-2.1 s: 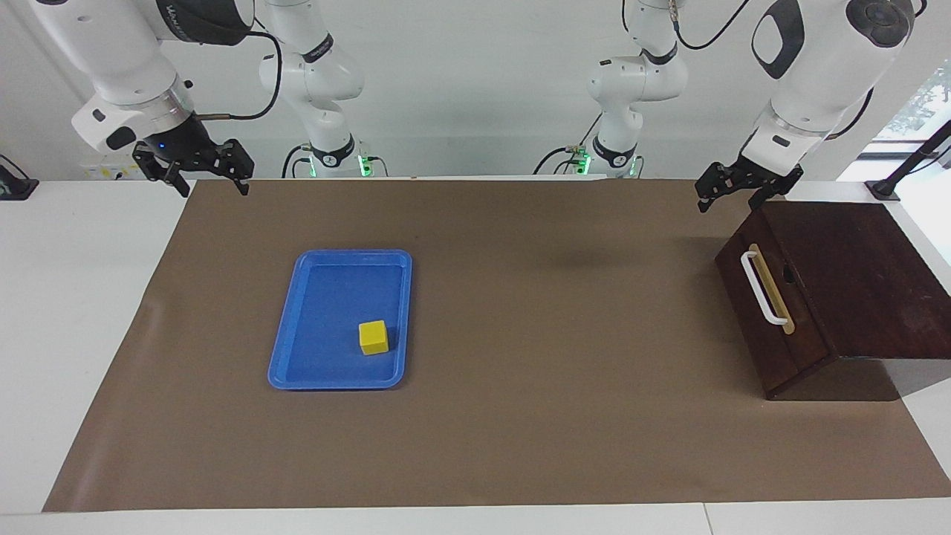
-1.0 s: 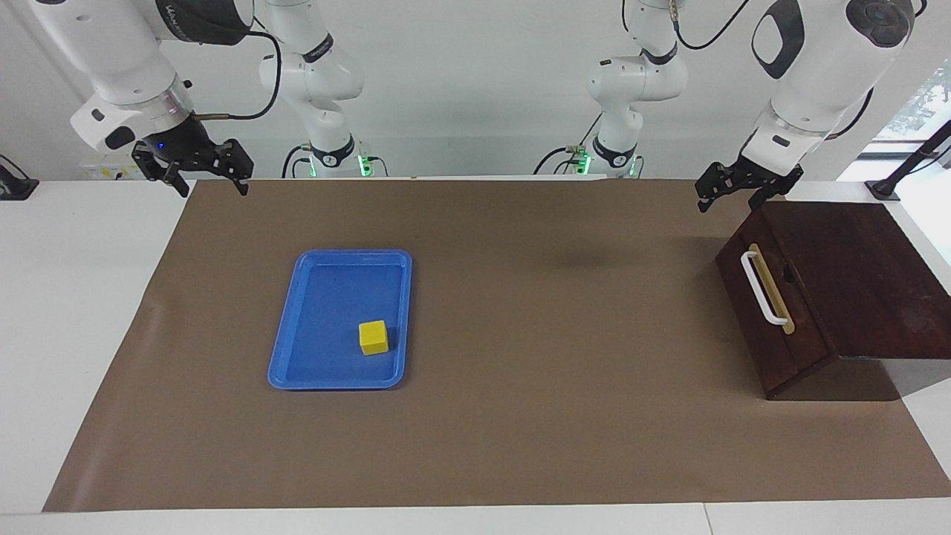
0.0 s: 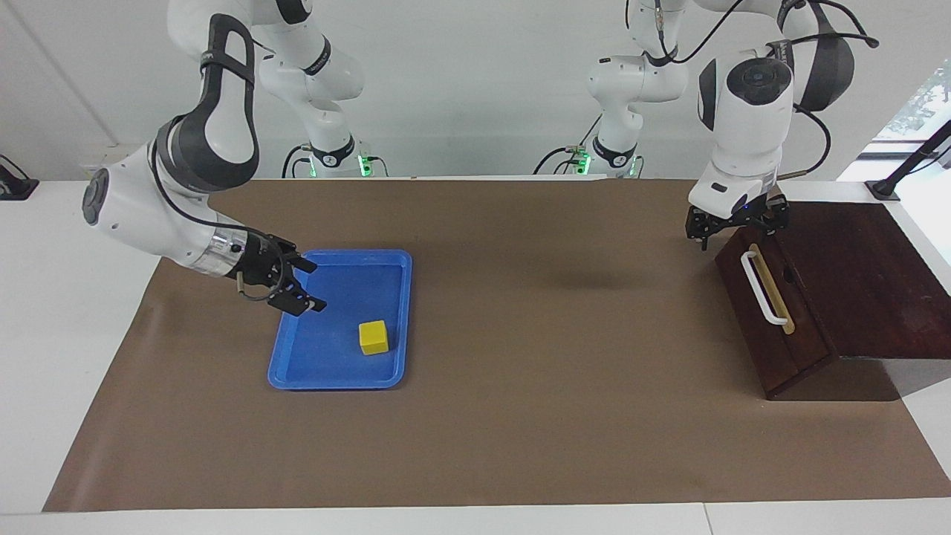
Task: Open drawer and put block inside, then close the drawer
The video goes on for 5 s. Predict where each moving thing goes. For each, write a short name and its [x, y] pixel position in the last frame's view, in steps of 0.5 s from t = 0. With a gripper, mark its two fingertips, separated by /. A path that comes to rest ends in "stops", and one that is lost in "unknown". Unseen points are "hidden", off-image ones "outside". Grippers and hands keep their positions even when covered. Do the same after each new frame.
yellow block: [373, 337] [373, 337] [373, 337] [373, 337] [373, 337] [373, 337] [373, 338] [365, 327] [360, 301] [371, 273] [382, 264]
wooden drawer with white handle: [811, 293] [811, 293] [811, 293] [811, 293] [811, 293] [811, 293] [807, 293] [788, 293] [771, 293] [764, 293] [761, 293]
robot's left gripper: [706, 242]/[759, 236] [708, 282]/[758, 276] [714, 292]/[763, 284] [726, 294]/[775, 285] [721, 297]/[769, 290] [715, 297]/[763, 291] [707, 298]/[755, 293] [686, 297]/[734, 293] [666, 295]/[713, 294] [657, 293]/[704, 293] [664, 286]/[713, 284]
robot's right gripper: [312, 269]/[321, 303] [339, 290]/[343, 330] [344, 308]/[347, 348] [362, 320]/[367, 359] [366, 322]/[372, 360] [365, 322]/[372, 359] [370, 329]/[374, 352] [363, 326]/[367, 349] [353, 287]/[356, 312] [369, 254]/[372, 280] [378, 250]/[381, 275]

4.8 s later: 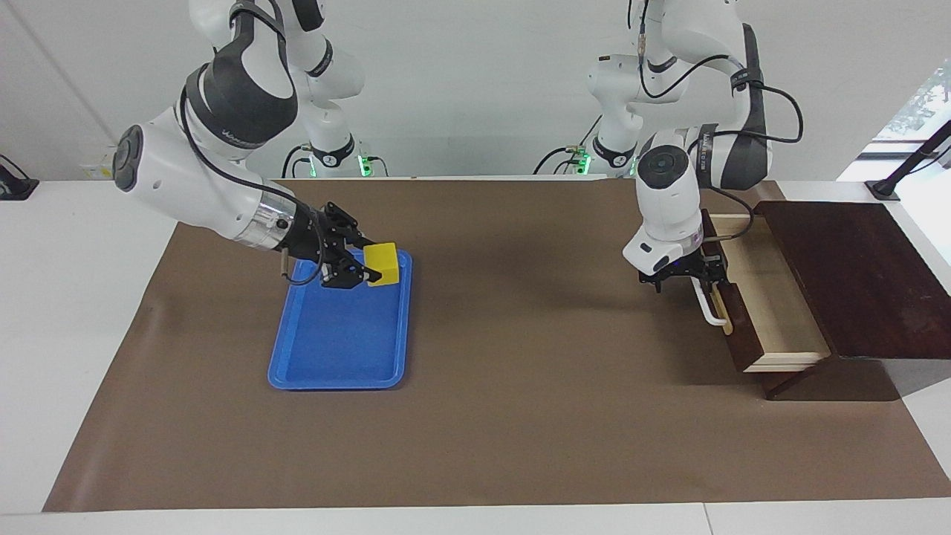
yellow block: [380, 265] [391, 263] [430, 262] [494, 255] [539, 248] [549, 241] [554, 233] stops
robot's left gripper: [659, 291]/[706, 290] [655, 275]/[706, 272] [629, 258]/[666, 237] [618, 248]/[622, 210] [601, 244]/[588, 205] [595, 249]/[578, 211] [574, 257]/[559, 219] [567, 252]/[552, 214] [560, 251]/[548, 219] stops
robot's right gripper: [375, 251]/[378, 277] [378, 249]/[381, 275] [403, 249]/[406, 275] [483, 242]/[485, 267] [534, 236]/[537, 259] [542, 228]/[545, 252] [547, 220]/[551, 243] stops

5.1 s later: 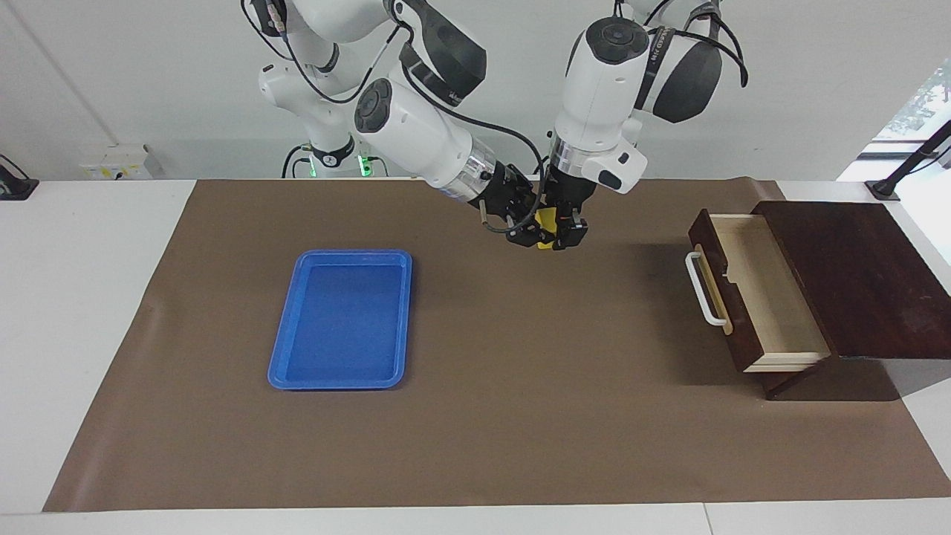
yellow block: [551, 227] [553, 232] [575, 230] [641, 233] [760, 240] [773, 254] [765, 269] [758, 278] [750, 280] stops
robot's left gripper: [560, 247]/[551, 223] [563, 247]/[554, 224] [581, 246]/[573, 223] [673, 251]/[668, 227] [765, 254]/[759, 230] [782, 269]/[776, 247] [771, 285]/[765, 263] [766, 294]/[756, 272] [756, 294]/[747, 272] [751, 296]/[743, 274] [757, 298]/[744, 263]
robot's right gripper: [544, 214]/[549, 240] [519, 213]/[523, 256] [492, 221]/[492, 266] [383, 239]/[379, 286] [278, 226]/[302, 257] [200, 192]/[255, 200] [196, 170]/[254, 172] [199, 187]/[254, 189] [205, 195]/[258, 196] [198, 188]/[252, 189] [198, 189]/[252, 190]

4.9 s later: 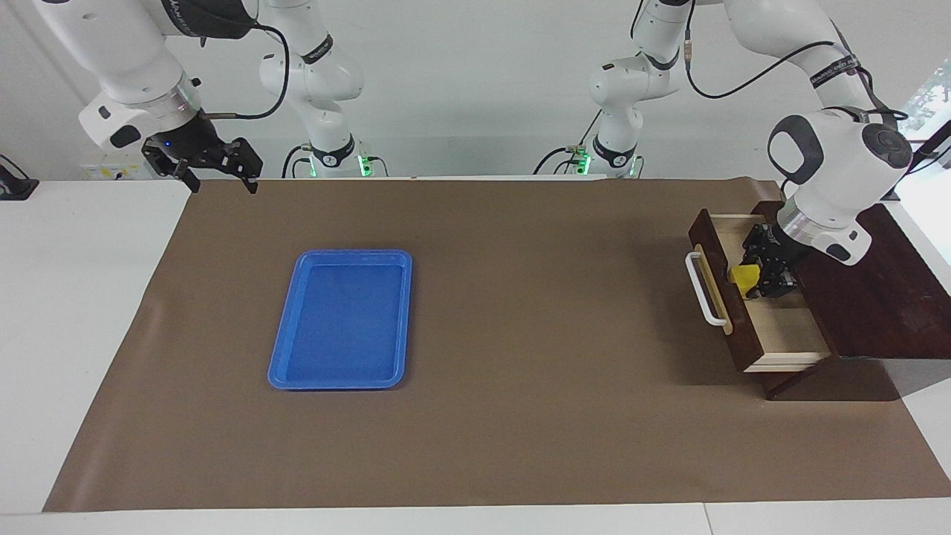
wooden drawer with white handle: [761, 293] [761, 293] [761, 293] [761, 293] [783, 293] [807, 293] stops
robot's left gripper: [755, 298]/[743, 267] [776, 276]/[761, 238] [708, 271]/[701, 232] [698, 290]/[692, 253] [738, 295]/[726, 259] [786, 293]/[768, 258] [786, 293]/[768, 257] [779, 276]/[767, 241] [752, 264]/[755, 231] [741, 248]/[770, 226] [719, 240]/[752, 229]

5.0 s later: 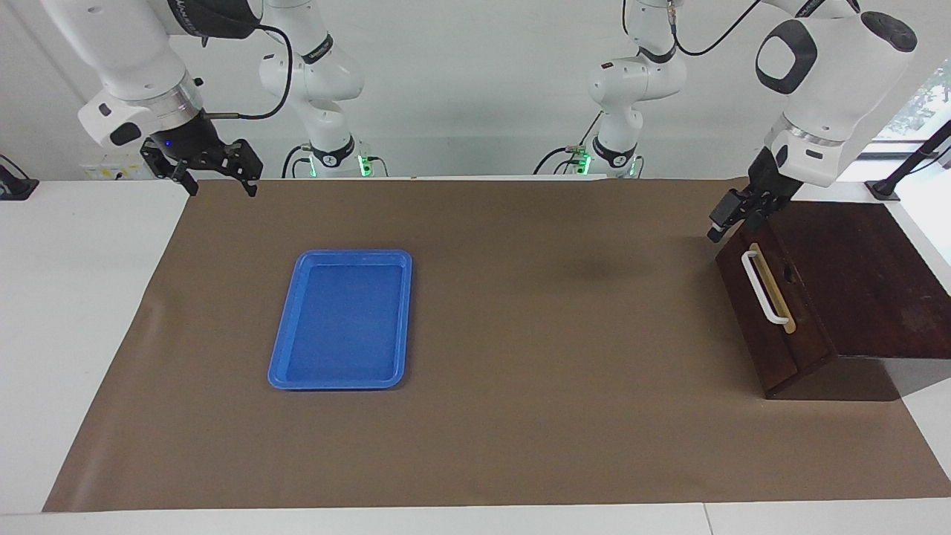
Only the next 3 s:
robot's left gripper: [718, 239]/[751, 229] [694, 227]/[736, 221] [698, 216]/[744, 212] [704, 214]/[751, 211] [702, 215]/[748, 211] [699, 214]/[746, 211] [694, 214]/[740, 212]

